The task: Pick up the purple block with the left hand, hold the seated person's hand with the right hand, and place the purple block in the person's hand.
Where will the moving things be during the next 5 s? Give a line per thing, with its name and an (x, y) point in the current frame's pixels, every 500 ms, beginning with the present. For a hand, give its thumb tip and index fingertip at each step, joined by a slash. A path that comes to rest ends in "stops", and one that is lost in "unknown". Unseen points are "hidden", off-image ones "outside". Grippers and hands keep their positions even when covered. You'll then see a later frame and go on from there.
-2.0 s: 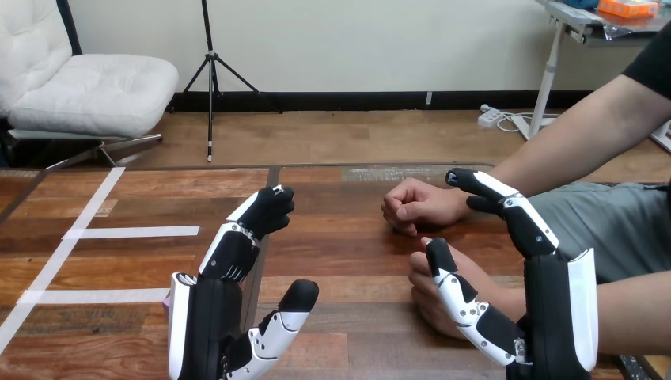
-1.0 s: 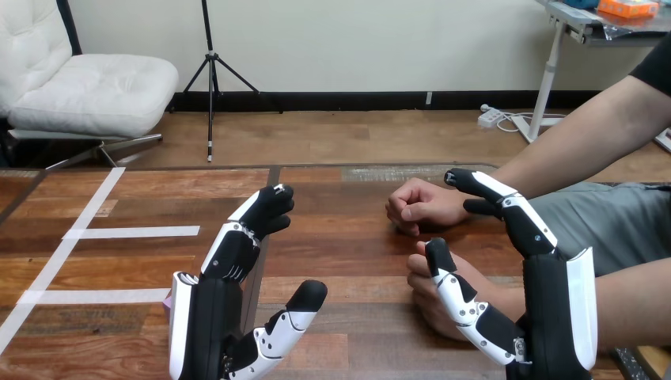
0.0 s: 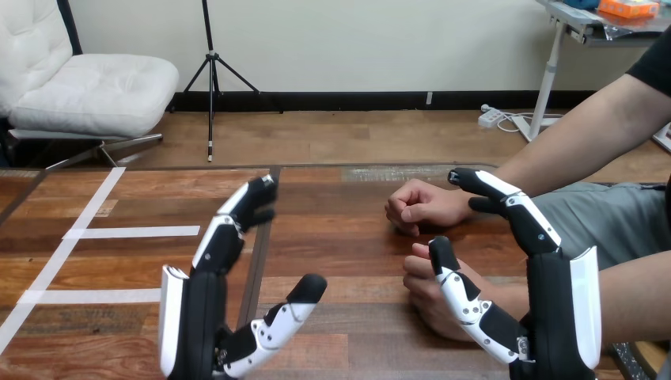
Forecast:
left robot hand: (319, 279)/(273, 177) (316, 259)/(247, 157) (294, 255)/(207, 147) (262, 262)/(177, 162) (259, 284)/(186, 193) (263, 307)/(196, 220) (273, 321)/(207, 233) (281, 325)/(216, 236) (282, 325)/(217, 234) (281, 323)/(216, 233) (276, 320)/(209, 233)

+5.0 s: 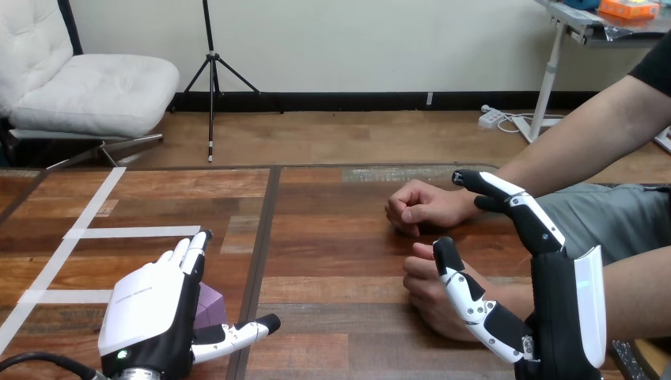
purple block: (195, 312) (195, 312) (195, 312) (195, 312) (195, 312) (195, 311) (194, 310) (193, 310) (182, 306) (180, 306) (186, 303)
left robot hand: (276, 320)/(209, 233) (268, 312)/(204, 234) (250, 307)/(199, 239) (239, 307)/(192, 241) (239, 310)/(194, 247) (241, 312)/(196, 250) (242, 311)/(195, 251) (242, 310)/(195, 252) (238, 314)/(199, 271) (233, 312)/(203, 281) (232, 305)/(209, 277)

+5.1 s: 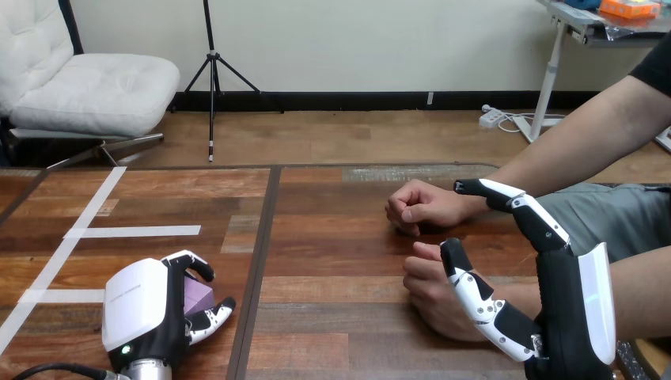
purple block: (187, 302) (198, 294) (210, 287) (224, 290) (245, 286) (260, 280) (263, 275) (261, 273) stops
left robot hand: (232, 303)/(210, 276) (243, 292)/(222, 265) (261, 276)/(237, 250) (280, 277)/(255, 249) (305, 277)/(276, 240) (324, 274)/(291, 229) (328, 270)/(294, 223) (325, 269)/(292, 222) stops
right robot hand: (450, 244)/(457, 187) (451, 244)/(458, 186) (454, 242)/(462, 184) (455, 247)/(467, 183) (451, 264)/(465, 181) (457, 293)/(467, 191) (482, 327)/(476, 219) (503, 352)/(485, 251) (517, 353)/(479, 260) (519, 356)/(476, 269) (521, 360)/(481, 279)

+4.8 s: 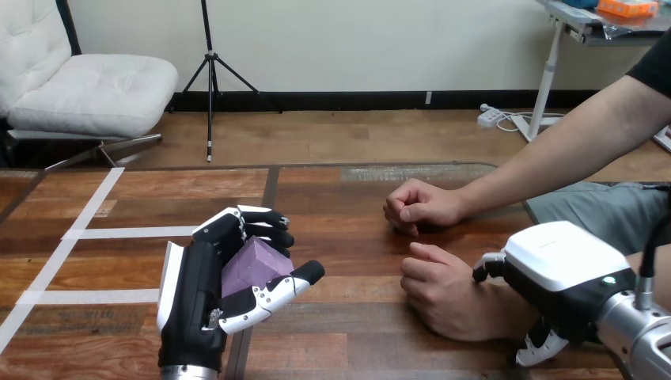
right robot hand: (520, 360)/(478, 277) (523, 360)/(484, 281) (536, 358)/(499, 278) (538, 356)/(506, 275) (535, 344)/(507, 260) (536, 348)/(509, 269) (533, 352)/(506, 277) (525, 358)/(497, 283) (523, 357)/(494, 283) (520, 350)/(494, 283) (516, 345)/(494, 281)
human hand on the left: (412, 247)/(411, 270) (411, 247)/(410, 270) (410, 248)/(409, 271) (408, 249)/(407, 273) (402, 254)/(402, 279) stops

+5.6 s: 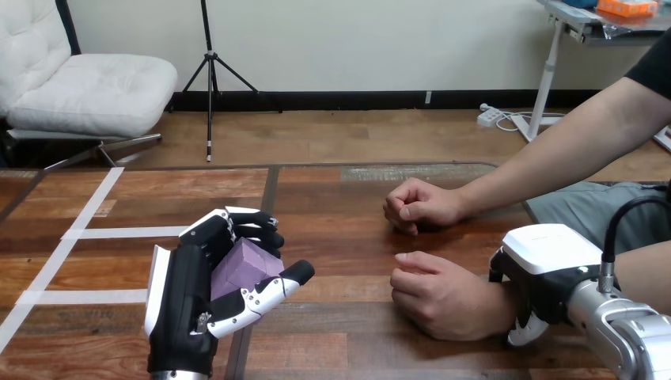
purple block: (246, 275) (247, 275) (247, 275) (248, 275) (250, 276) (255, 276) (260, 275) (265, 274) (273, 273) (280, 271) (289, 269)
left robot hand: (309, 268)/(276, 223) (310, 268)/(276, 223) (310, 268)/(276, 223) (311, 268)/(277, 223) (313, 269)/(279, 223) (318, 270)/(286, 224) (323, 271)/(291, 225) (328, 270)/(297, 223) (335, 270)/(304, 221) (343, 269)/(311, 218) (352, 269)/(321, 216)
right robot hand: (512, 340)/(494, 278) (508, 338)/(493, 276) (504, 336)/(492, 274) (500, 332)/(491, 271) (497, 322)/(489, 264) (490, 311)/(483, 252) (484, 304)/(475, 243) (479, 301)/(470, 238) (474, 301)/(465, 237) (465, 300)/(455, 236) (453, 295)/(443, 233)
human hand on the left: (397, 257)/(398, 280) (393, 260)/(394, 283) (388, 263)/(389, 285) (383, 264)/(380, 287) (375, 257)/(359, 287) (366, 245)/(340, 287) (363, 231)/(329, 296) (365, 223)/(320, 303) (365, 220)/(314, 305) (359, 219)/(311, 312) (348, 218)/(303, 319)

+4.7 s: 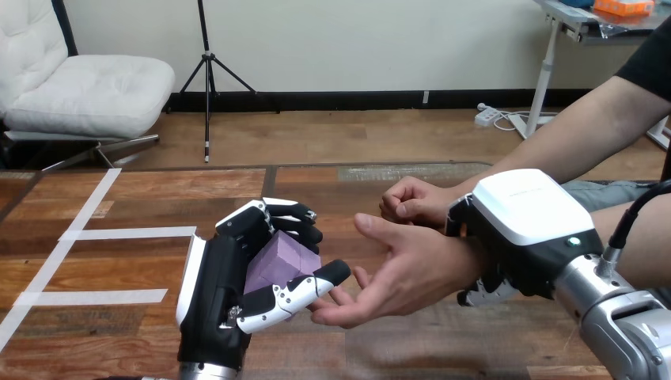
purple block: (282, 270) (294, 269) (302, 267) (312, 270) (310, 269) (309, 269) (310, 269) (311, 270) (315, 271) (320, 274) (323, 276)
left robot hand: (345, 268)/(313, 216) (356, 270)/(326, 215) (366, 269)/(335, 213) (379, 275)/(348, 216) (377, 273)/(348, 215) (377, 273)/(347, 214) (378, 275)/(349, 215) (380, 276)/(351, 217) (385, 280)/(356, 218) (389, 289)/(358, 203) (392, 294)/(358, 191)
right robot hand: (461, 299)/(451, 235) (448, 293)/(437, 231) (434, 291)/(423, 229) (425, 292)/(413, 231) (420, 292)/(407, 231) (416, 292)/(403, 231) (416, 291)/(403, 231) (417, 291)/(404, 231) (421, 292)/(404, 228) (427, 296)/(401, 219) (430, 299)/(398, 213)
human hand on the left: (356, 219)/(310, 317) (342, 217)/(299, 320) (340, 218)/(292, 324) (345, 258)/(300, 328) (337, 260)/(303, 328) (335, 260)/(304, 328) (336, 261)/(306, 328) (337, 263)/(309, 327) (340, 265)/(317, 327) (346, 270)/(324, 331) (349, 274)/(327, 334)

